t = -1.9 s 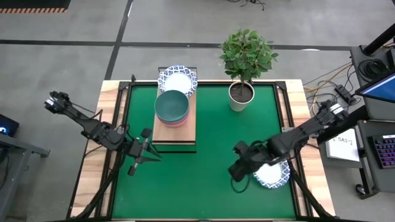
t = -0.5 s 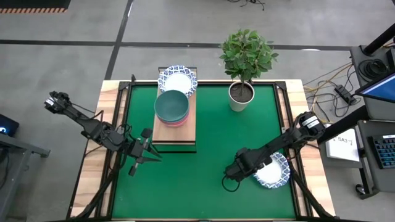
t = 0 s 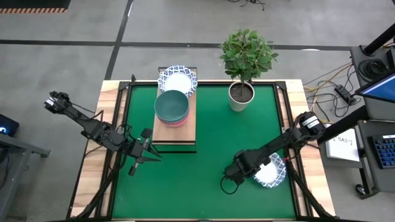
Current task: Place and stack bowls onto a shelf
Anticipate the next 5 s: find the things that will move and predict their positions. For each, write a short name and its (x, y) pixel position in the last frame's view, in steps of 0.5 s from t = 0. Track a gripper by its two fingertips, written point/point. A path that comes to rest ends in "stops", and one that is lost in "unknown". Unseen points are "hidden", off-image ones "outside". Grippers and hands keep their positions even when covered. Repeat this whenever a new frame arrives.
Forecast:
blue and white patterned bowl: (268, 170) (238, 163) (204, 134) (184, 75) (181, 70) (178, 75) (177, 79) stops
robot's left gripper: (162, 159)/(161, 161) (162, 159)/(161, 161) (162, 159)/(161, 161) (162, 159)/(161, 161) (162, 159)/(161, 161) (162, 159)/(161, 161) (162, 159)/(161, 161) (162, 159)/(161, 161) (163, 160)/(162, 162) (161, 159)/(160, 161) (164, 149)/(164, 150)
robot's right gripper: (251, 173)/(251, 172) (231, 173)/(231, 173) (210, 154)/(210, 154) (187, 94)/(187, 94) (183, 81)/(183, 81) (182, 82)/(182, 79) (180, 87)/(182, 80) (181, 91)/(181, 88) (193, 122)/(193, 121) (213, 132)/(213, 131) (225, 137)/(225, 136)

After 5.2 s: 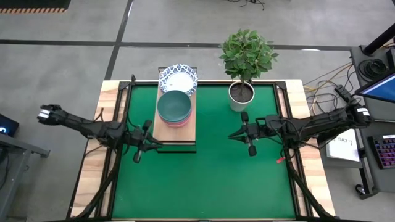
robot's left gripper: (163, 146)/(163, 148) (158, 153)/(157, 154) (144, 164)/(143, 165) (147, 160)/(147, 160) (149, 155)/(149, 155) (151, 151)/(151, 151) stops
robot's right gripper: (228, 137)/(227, 137) (229, 136)/(229, 136) (229, 137)/(229, 136) (229, 138)/(228, 137) (239, 138)/(239, 137) (244, 133)/(244, 133) (248, 133)/(248, 133) (253, 136)/(252, 136) (249, 136)/(249, 136) stops

